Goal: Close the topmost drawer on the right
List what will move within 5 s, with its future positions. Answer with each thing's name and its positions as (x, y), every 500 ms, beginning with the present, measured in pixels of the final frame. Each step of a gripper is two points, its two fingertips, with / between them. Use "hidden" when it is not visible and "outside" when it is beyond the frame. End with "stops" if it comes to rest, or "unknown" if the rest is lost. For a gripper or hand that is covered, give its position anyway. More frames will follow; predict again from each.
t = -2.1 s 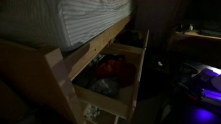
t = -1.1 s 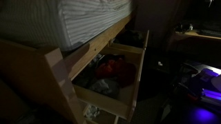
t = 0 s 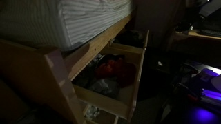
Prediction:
gripper: (198, 26)/(186, 34) (193, 38)/(181, 44) (191, 42)/(179, 47) (175, 53)/(164, 55) (165, 52)/(155, 54) (170, 43)/(161, 43) (173, 43)/(164, 42) (168, 47)/(159, 45) (167, 47)/(158, 46) (161, 47)/(153, 46) (159, 47)/(152, 46)

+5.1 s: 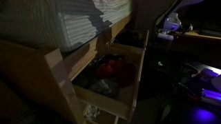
wooden drawer with dark clothes: (128, 43) (127, 43) (123, 43) (123, 43) (122, 43) (120, 42) (116, 41) (112, 41) (108, 40) (106, 40) (105, 40)
gripper: (159, 48)/(151, 46) (153, 49)/(145, 48) (148, 48)/(141, 46) (147, 48)/(140, 45) (147, 46)/(141, 42) (142, 50)/(136, 48) (140, 51)/(134, 48) (134, 50)/(128, 47) (127, 49)/(120, 48) (132, 44)/(126, 43) (139, 41)/(132, 41)

